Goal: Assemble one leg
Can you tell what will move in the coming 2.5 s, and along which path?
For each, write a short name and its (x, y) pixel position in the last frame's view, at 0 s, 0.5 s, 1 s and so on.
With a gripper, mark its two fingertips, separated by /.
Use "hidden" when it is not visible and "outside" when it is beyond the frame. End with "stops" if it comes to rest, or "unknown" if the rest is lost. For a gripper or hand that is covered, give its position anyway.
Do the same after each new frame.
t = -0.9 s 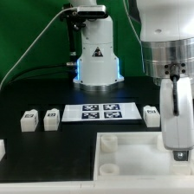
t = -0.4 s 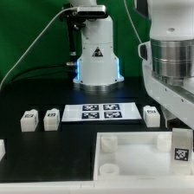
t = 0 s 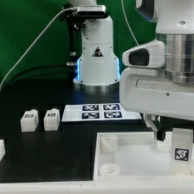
robot gripper: (192, 149)/(162, 141) (192, 145)/(160, 145) (192, 145)/(168, 145) (190, 146)/(172, 143) (182, 147)/(173, 137) (173, 149)/(174, 131)

